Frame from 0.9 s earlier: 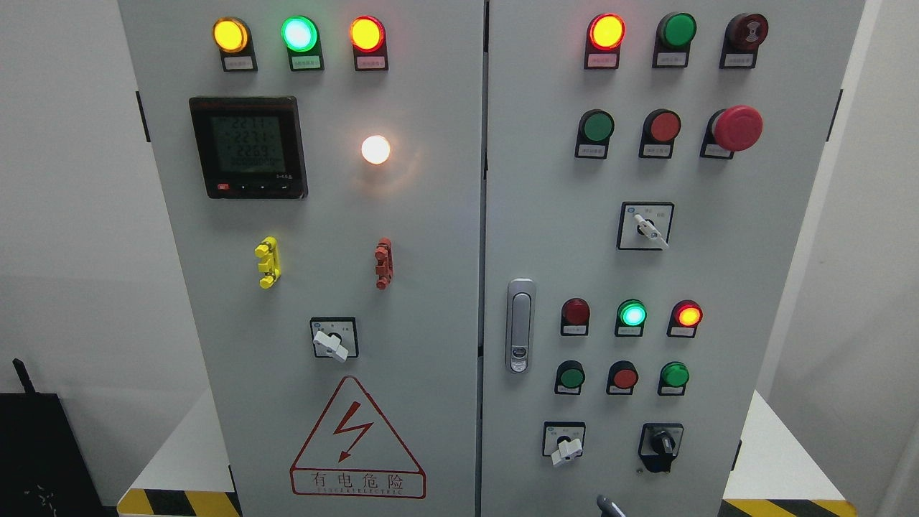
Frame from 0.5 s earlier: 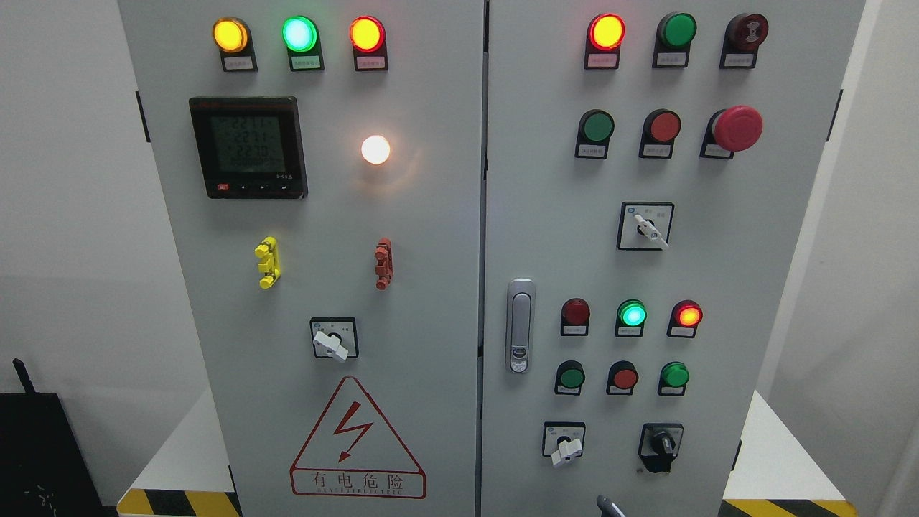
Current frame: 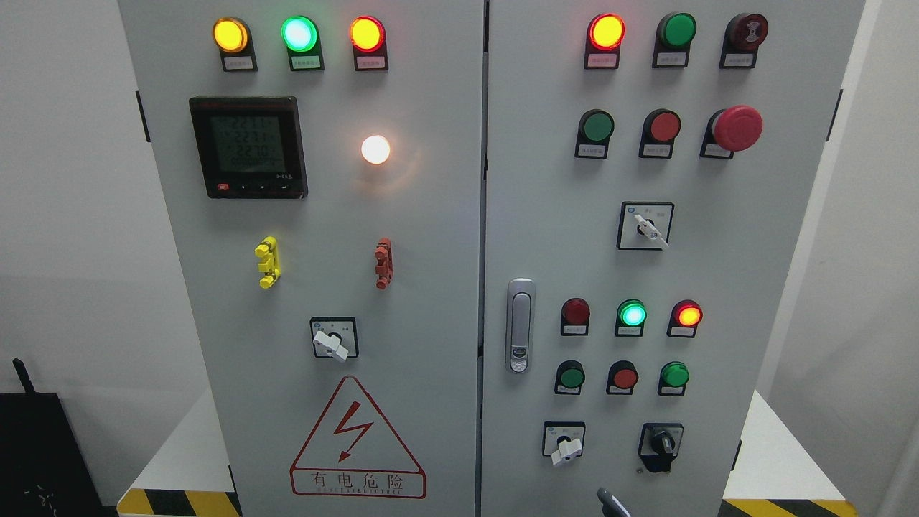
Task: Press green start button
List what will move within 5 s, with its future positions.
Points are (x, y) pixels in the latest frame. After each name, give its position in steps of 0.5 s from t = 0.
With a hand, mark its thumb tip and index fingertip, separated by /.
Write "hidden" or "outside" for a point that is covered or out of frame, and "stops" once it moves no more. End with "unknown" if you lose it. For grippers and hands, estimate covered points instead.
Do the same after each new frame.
robot hand: (570, 516)/(602, 493) (574, 516)/(606, 464) (576, 516)/(607, 448) (569, 513)/(607, 425) (563, 506)/(606, 403) (556, 487)/(595, 389) (545, 476)/(579, 382) (539, 475)/(570, 382) (539, 482)/(571, 388) (540, 489)/(572, 394) (544, 496)/(576, 403)

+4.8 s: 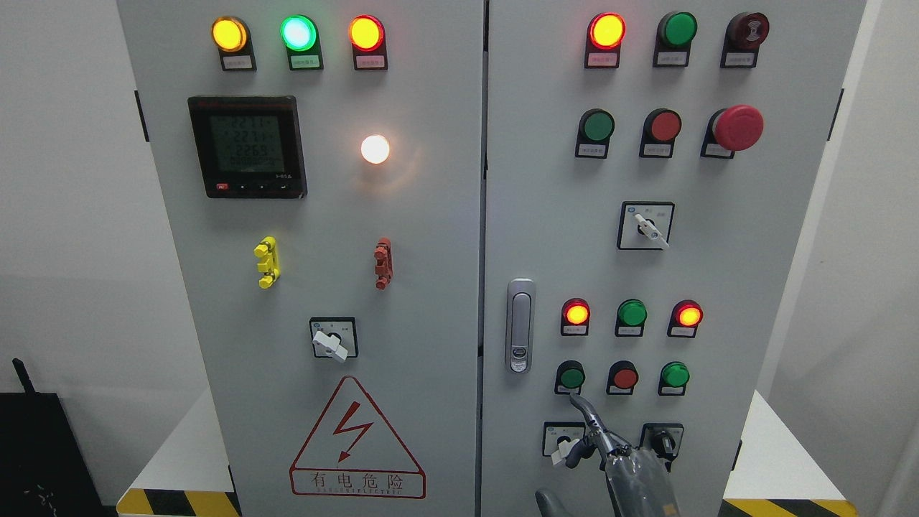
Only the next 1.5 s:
robot hand: (540, 493)/(573, 398) (550, 501)/(581, 410) (560, 510)/(589, 421) (569, 516)/(596, 431)

